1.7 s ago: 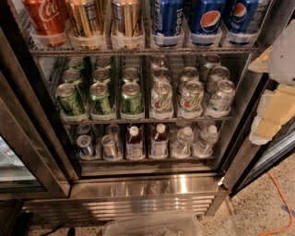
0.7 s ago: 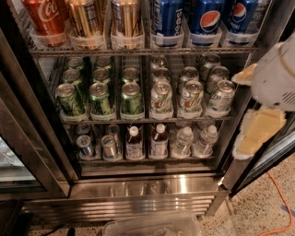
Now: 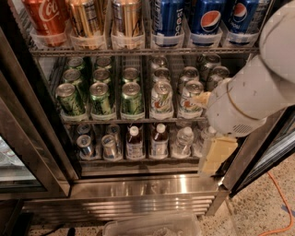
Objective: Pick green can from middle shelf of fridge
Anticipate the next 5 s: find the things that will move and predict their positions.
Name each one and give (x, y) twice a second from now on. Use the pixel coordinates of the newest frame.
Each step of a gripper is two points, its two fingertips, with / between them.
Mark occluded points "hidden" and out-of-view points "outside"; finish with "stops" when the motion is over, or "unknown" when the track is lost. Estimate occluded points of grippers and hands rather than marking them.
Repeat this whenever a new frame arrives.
robot gripper: (192, 99)/(204, 175) (191, 103)/(202, 178) (179, 114)/(189, 189) (155, 115)/(152, 187) (136, 114)/(125, 183) (133, 116)/(120, 184) (123, 121)/(103, 189) (112, 124)/(85, 190) (106, 120)/(73, 182) (118, 115)/(78, 171) (129, 109)/(84, 160)

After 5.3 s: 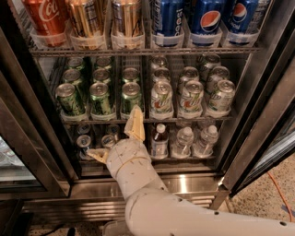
robot gripper: (137, 106)/(87, 152) (133, 106)/(80, 145) (130, 106)/(72, 137) (121, 102)/(70, 127) (117, 100)/(72, 120) (116, 99)/(77, 116) (115, 98)/(82, 112) (113, 98)/(85, 108) (114, 96)/(85, 106) (115, 94)/(84, 104) (114, 91)/(83, 101)

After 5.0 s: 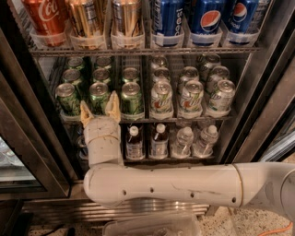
green soda can: (101, 99) (101, 99) (100, 99) (100, 99) (100, 99) (99, 97) (96, 92) (93, 87) (94, 88) (100, 100) (104, 112)
green soda can: (103, 84) (103, 84) (103, 84) (103, 84) (103, 84) (103, 84) (104, 83) (104, 83) (103, 85) (102, 92) (101, 96)
green soda can: (106, 71) (106, 71) (106, 71) (106, 71) (106, 71) (106, 71) (106, 71) (106, 71) (106, 72) (104, 79) (104, 82)
robot gripper: (114, 91)/(83, 101) (114, 90)/(83, 99) (113, 90)/(85, 98) (113, 91)/(86, 98) (112, 91)/(87, 98) (112, 90)/(86, 97) (110, 85)/(83, 94) (107, 78)/(80, 89) (109, 79)/(81, 90) (114, 92)/(87, 104) (117, 104)/(90, 119)

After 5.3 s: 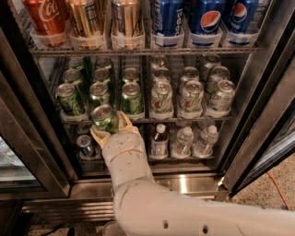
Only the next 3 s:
green soda can: (106, 121) (117, 123) (133, 125) (143, 129) (141, 137) (144, 137) (151, 132)
robot gripper: (119, 112)/(92, 129) (130, 115)/(101, 131) (147, 117)/(116, 133) (156, 119)/(127, 138) (152, 124)/(126, 148) (150, 120)/(131, 151) (153, 113)/(139, 148)

